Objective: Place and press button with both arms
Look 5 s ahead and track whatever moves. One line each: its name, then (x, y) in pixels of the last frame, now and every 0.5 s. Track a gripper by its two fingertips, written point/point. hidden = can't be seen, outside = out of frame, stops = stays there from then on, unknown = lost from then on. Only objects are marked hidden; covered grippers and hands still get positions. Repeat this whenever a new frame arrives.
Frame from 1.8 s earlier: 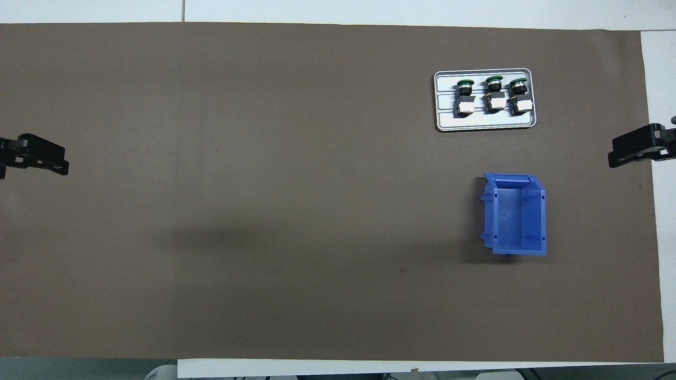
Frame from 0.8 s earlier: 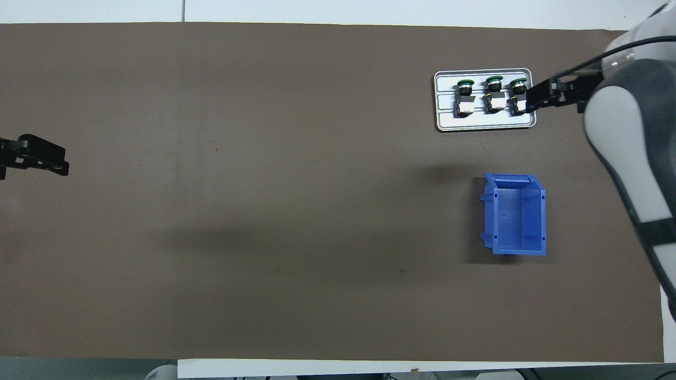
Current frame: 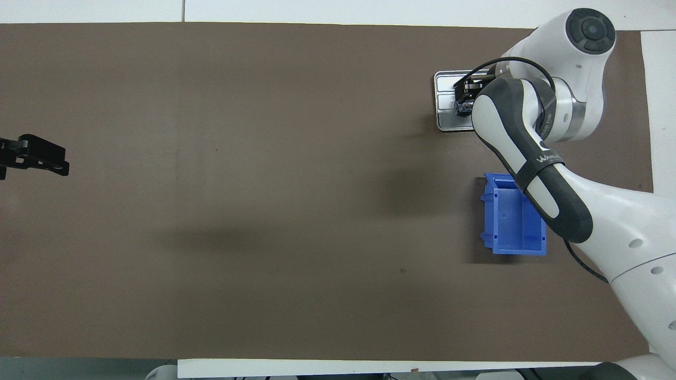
green push button: (466, 98) (466, 98) hidden hidden hidden hidden hidden hidden hidden (282, 195) (282, 195)
robot's left gripper: (61, 169)/(1, 173) (61, 169)/(1, 173) (60, 169)/(1, 173) (60, 169)/(1, 173) (59, 169)/(0, 173) (59, 169)/(0, 173) (59, 169)/outside (59, 169)/outside (59, 169)/outside (73, 169)/(15, 182) (122, 165)/(71, 191)
robot's right gripper: (489, 98)/(460, 100) (481, 102)/(454, 103) (474, 104)/(459, 105) (464, 108)/(446, 107) (361, 176)/(343, 168) (298, 201)/(291, 185) (276, 206)/(275, 189) (274, 212)/(272, 177) (356, 168)/(341, 125) (518, 143)/(475, 111) (657, 140)/(598, 122)

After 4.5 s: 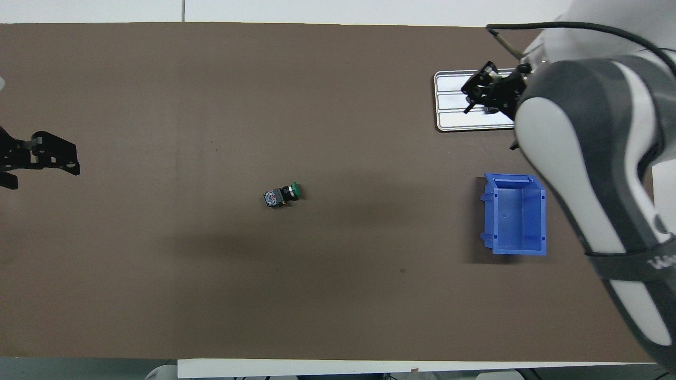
green push button: (282, 195) (282, 195) (282, 195) (282, 195) (282, 195) (282, 195) (282, 195) (283, 196) (285, 196) (275, 186) (262, 171)
robot's left gripper: (72, 169)/(13, 182) (119, 165)/(67, 190) (170, 159)/(132, 196) (227, 146)/(212, 189) (263, 159)/(261, 199) (276, 174)/(282, 210) (285, 179)/(293, 214) (287, 183)/(293, 210) (290, 189)/(293, 201) (278, 177)/(282, 189) (269, 166)/(271, 179)
robot's right gripper: (511, 144)/(469, 111) (651, 140)/(593, 121) (668, 153)/(607, 148) (673, 153)/(613, 151) stops

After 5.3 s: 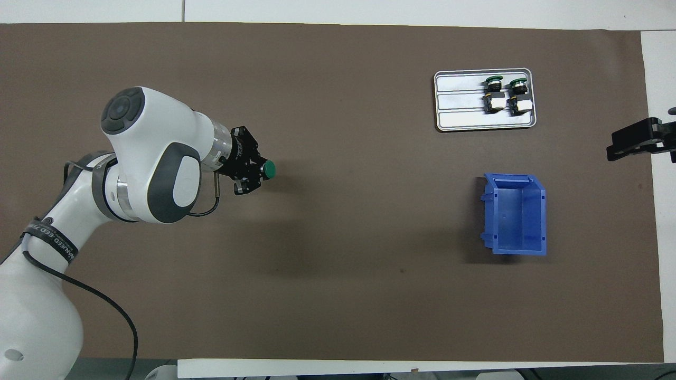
green push button: (262, 170) (270, 174) (272, 175) (269, 175) (269, 187) (271, 200) (276, 204) (284, 203) (285, 204) (282, 202) (276, 199)
robot's left gripper: (264, 162)/(265, 176) (269, 162)/(269, 176) (271, 162)/(271, 177) (267, 163)/(269, 177) (269, 175)/(271, 189) (269, 191)/(271, 205) (274, 193)/(277, 207) (282, 193)/(286, 206) (282, 194)/(286, 207) (279, 192)/(283, 206) (272, 185)/(278, 206)

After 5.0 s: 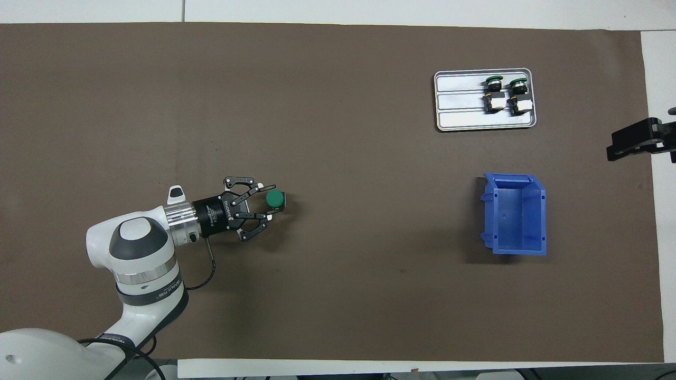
robot's left gripper: (272, 185)/(278, 206) (267, 178)/(277, 215) (264, 173)/(277, 211) (267, 173)/(279, 212) (265, 176)/(273, 217) (265, 181)/(264, 223) (262, 181)/(246, 221) (259, 181)/(230, 214) (255, 188)/(218, 209) (263, 185)/(224, 196) (270, 189)/(259, 192)

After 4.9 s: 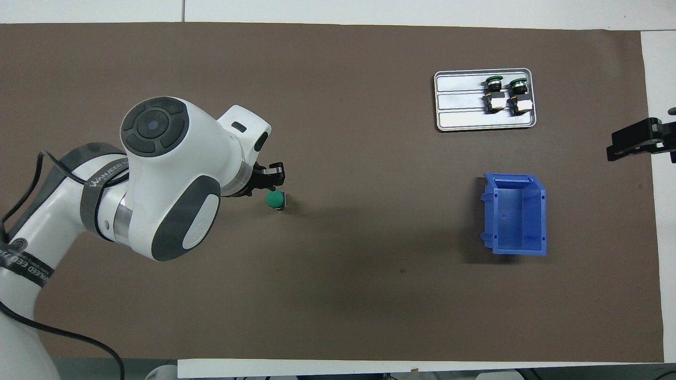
robot's left gripper: (271, 185)/(250, 190) (268, 199)/(267, 200) (272, 197)/(271, 197) (274, 198)/(272, 198) (274, 198)/(272, 198) (278, 198)/(273, 199) (271, 189)/(251, 194) (257, 176)/(218, 188) (185, 165)/(140, 177) (108, 165)/(57, 175) (58, 176)/(1, 185)
robot's right gripper: (673, 155)/(613, 154) (673, 155)/(613, 154) (673, 155)/(613, 154) (673, 155)/(613, 154) (673, 156)/(613, 154) (673, 156)/(613, 154) (673, 156)/(613, 154) (673, 156)/(613, 154) (672, 162)/(611, 161) (622, 155)/(563, 158) (446, 149)/(391, 149)

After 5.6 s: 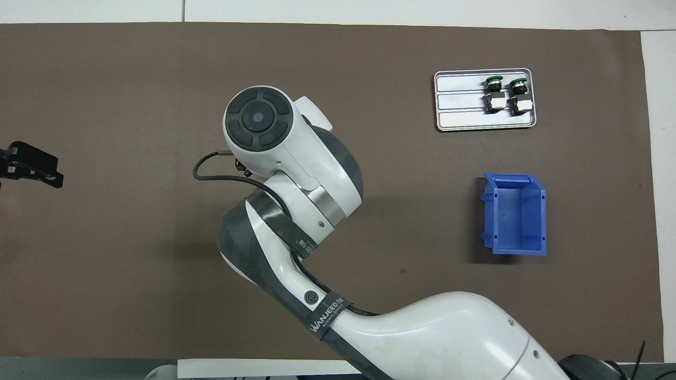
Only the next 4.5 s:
robot's left gripper: (55, 181)/outside (47, 170)/outside (38, 170)/outside stops
robot's right gripper: (306, 172)/(262, 169) (295, 196)/(256, 196) (292, 200)/(264, 201) (288, 197)/(271, 198) (360, 164)/(340, 165) (485, 192)/(464, 194) (532, 205)/(513, 207) (545, 208)/(527, 210) (533, 211)/(515, 212) (527, 214)/(510, 216)

